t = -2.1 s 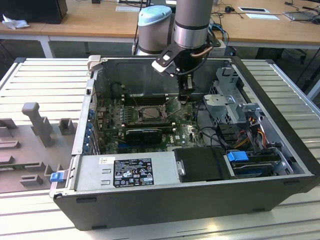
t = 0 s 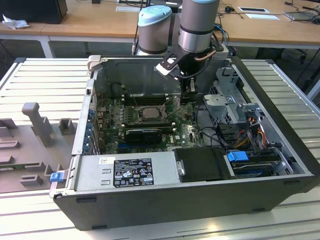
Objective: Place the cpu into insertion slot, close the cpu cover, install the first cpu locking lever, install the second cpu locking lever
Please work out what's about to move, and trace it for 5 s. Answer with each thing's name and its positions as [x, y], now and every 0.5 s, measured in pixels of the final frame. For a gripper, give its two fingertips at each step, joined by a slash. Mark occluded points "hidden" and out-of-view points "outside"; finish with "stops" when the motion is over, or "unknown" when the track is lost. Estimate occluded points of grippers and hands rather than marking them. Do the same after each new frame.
metal CPU socket cover: [170, 107] [169, 106] [168, 106] [167, 106] [166, 105] [164, 105] [162, 104] [159, 107] [155, 109] [152, 111] [152, 112]
gripper: [184, 103]/[184, 103] [183, 103]/[183, 103] [181, 103]/[181, 103] [178, 103]/[178, 103] [176, 103]/[176, 103] [173, 103]/[173, 103] [169, 103]/[168, 103] [162, 104]/[162, 104] [158, 107]/[158, 107] [154, 108]/[154, 108] [152, 108]/[152, 108]

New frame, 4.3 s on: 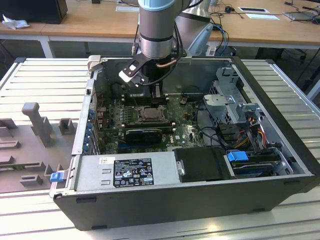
gripper: [155, 108]/[155, 108] [153, 108]/[153, 108] [152, 108]/[152, 108] [151, 108]/[151, 108] [151, 107]/[151, 107] [152, 104]/[152, 104] [152, 101]/[152, 101] [152, 96]/[152, 96] stops

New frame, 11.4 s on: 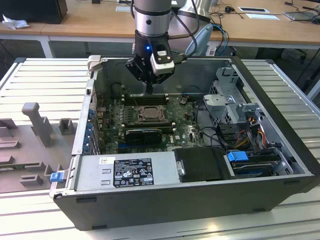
gripper: [150, 93]/[150, 93] [149, 93]/[148, 93] [145, 94]/[144, 94] [144, 95]/[144, 95] [143, 96]/[143, 96] [140, 96]/[139, 96] [135, 97]/[135, 97] [127, 98]/[127, 98] [125, 98]/[125, 98] [125, 95]/[125, 95] [127, 94]/[127, 94]

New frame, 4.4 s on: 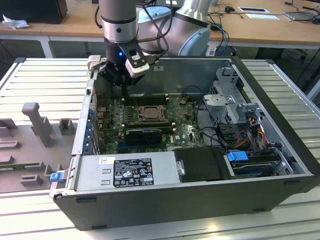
first CPU locking lever: [134, 100] [135, 100] [135, 99] [136, 99] [138, 99] [142, 100] [147, 102] stops
gripper: [125, 96]/[125, 96] [127, 95]/[126, 95] [130, 94]/[130, 94] [133, 94]/[133, 94] [134, 94]/[134, 94] [138, 94]/[138, 94] [140, 95]/[140, 95] [144, 95]/[144, 95] [146, 94]/[145, 94] [146, 95]/[146, 95] [147, 97]/[147, 97]

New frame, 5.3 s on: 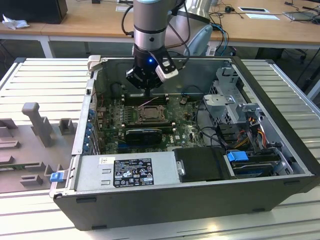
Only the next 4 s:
gripper: [147, 97]/[147, 97] [149, 98]/[149, 98] [151, 99]/[151, 99] [153, 100]/[153, 100] [154, 101]/[154, 101] [154, 102]/[154, 102] [155, 104]/[155, 104] stops

